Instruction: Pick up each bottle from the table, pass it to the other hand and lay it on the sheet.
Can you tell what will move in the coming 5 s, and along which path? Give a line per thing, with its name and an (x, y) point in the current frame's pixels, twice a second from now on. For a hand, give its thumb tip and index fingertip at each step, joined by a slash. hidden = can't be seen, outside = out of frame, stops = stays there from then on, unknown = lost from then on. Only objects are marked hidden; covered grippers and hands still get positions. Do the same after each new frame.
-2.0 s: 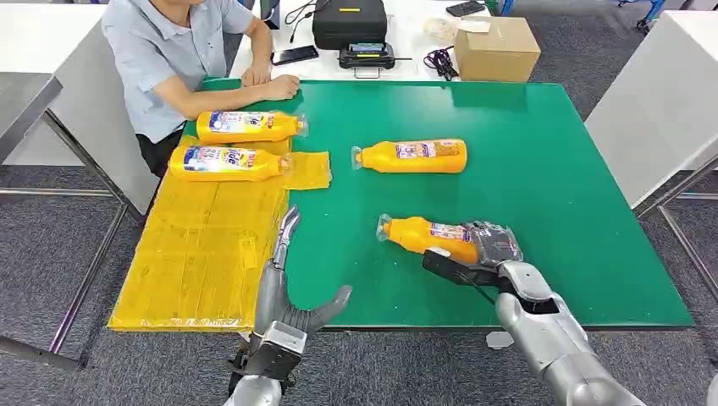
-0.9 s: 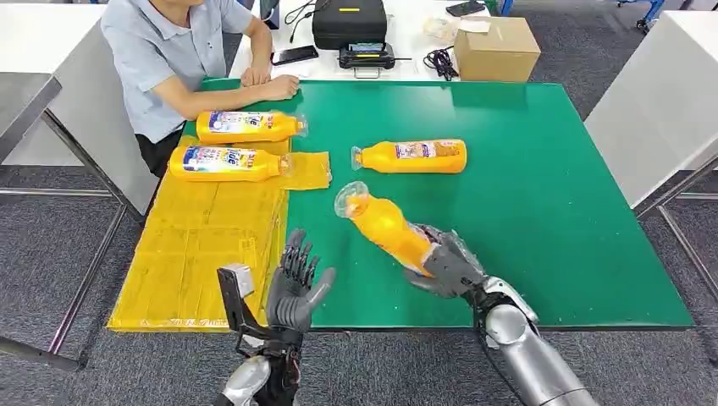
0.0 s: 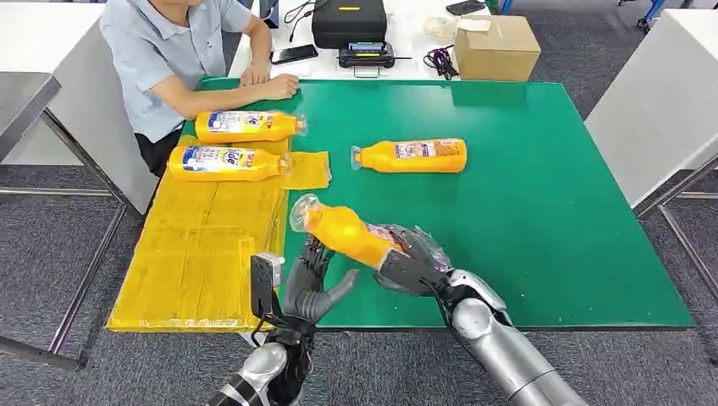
orange detergent bottle: (353, 237) (341, 241) (331, 245) (324, 245) (320, 243) (312, 239) (292, 239) (247, 241) (233, 249) stops
left robot hand: (356, 271)/(331, 238) (344, 259)/(317, 228) (339, 251)/(309, 215) (337, 246)/(306, 210) (335, 243)/(306, 212) (326, 236)/(300, 206) (309, 243)/(292, 206) (277, 267)/(280, 215) (269, 269)/(274, 225) (271, 267)/(279, 223) (275, 262)/(279, 216)
right robot hand: (377, 278)/(379, 227) (367, 281)/(370, 231) (357, 285)/(360, 235) (351, 287)/(354, 236) (346, 288)/(350, 235) (343, 294)/(346, 224) (356, 294)/(368, 222) (386, 293)/(408, 228) (392, 293)/(414, 228) stops

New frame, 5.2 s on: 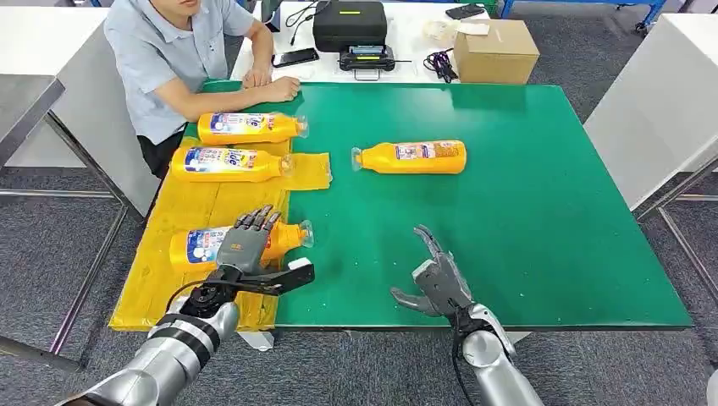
orange detergent bottle: (238, 243) (238, 244) (238, 244) (238, 244) (238, 244) (238, 244) (235, 223) (230, 185) (229, 172) stops
orange detergent bottle: (412, 156) (412, 156) (419, 188) (432, 236) (439, 238) (444, 238) (443, 236) (447, 235) (455, 234) (430, 232) (391, 230)
orange detergent bottle: (228, 164) (228, 164) (228, 164) (228, 164) (228, 164) (228, 164) (229, 162) (233, 155) (237, 145) stops
left robot hand: (276, 260)/(279, 213) (309, 284)/(310, 224) (340, 284)/(309, 213) (342, 275)/(289, 197) (350, 277)/(297, 199) (357, 281)/(305, 202) (361, 285)/(311, 206) (360, 285)/(310, 205) (360, 285)/(310, 206) (342, 273)/(309, 230) (337, 263)/(318, 244)
right robot hand: (393, 290)/(416, 228) (416, 290)/(440, 228) (454, 281)/(466, 221) (466, 273)/(470, 215) (461, 268)/(464, 211) (459, 264)/(461, 207) (462, 262)/(466, 207) (467, 261)/(472, 212) (478, 261)/(482, 219) (446, 269)/(453, 223) (408, 274)/(417, 223)
human hand on the left: (291, 80)/(302, 85) (311, 98)/(325, 106) (360, 162)/(369, 180) (384, 213)/(382, 241) (388, 219)/(388, 245) (365, 222)/(365, 246) (272, 203)/(263, 227) (248, 170)/(239, 193) (243, 145)/(245, 172) (271, 96)/(279, 109) (287, 74)/(298, 79)

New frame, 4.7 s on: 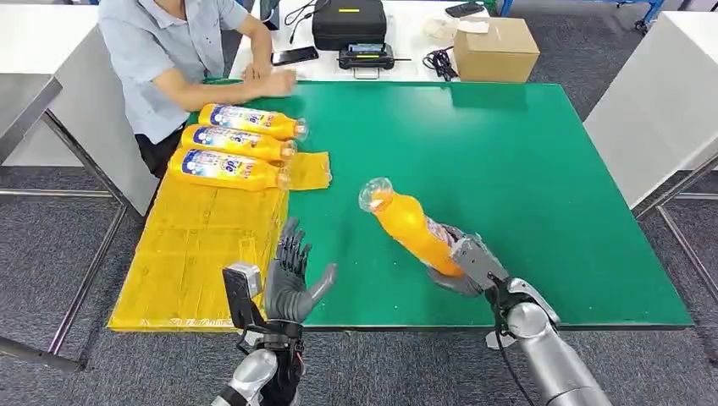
orange detergent bottle: (416, 231) (375, 229) (355, 246) (354, 248) (353, 250) (352, 251) (351, 253) (344, 251) (320, 239) (288, 236) (250, 244)
left robot hand: (333, 266)/(307, 242) (340, 261)/(325, 244) (349, 264)/(334, 241) (352, 261)/(332, 234) (354, 258)/(331, 226) (357, 252)/(332, 215) (357, 253)/(334, 219) (352, 253)/(328, 218) (335, 255)/(317, 209) (308, 271)/(323, 218) (282, 267)/(290, 222)
right robot hand: (429, 273)/(438, 224) (395, 275)/(404, 222) (377, 289)/(379, 238) (376, 292)/(378, 242) (375, 295)/(376, 245) (374, 296)/(375, 247) (372, 300)/(368, 242) (376, 301)/(372, 236) (396, 300)/(407, 234) (401, 296)/(416, 230) (404, 295)/(422, 230)

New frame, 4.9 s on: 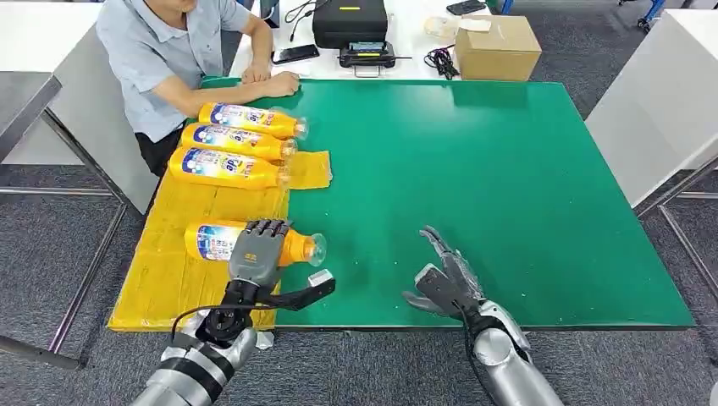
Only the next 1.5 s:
robot's left hand: (281, 240) (286, 236) (287, 229) (289, 222)

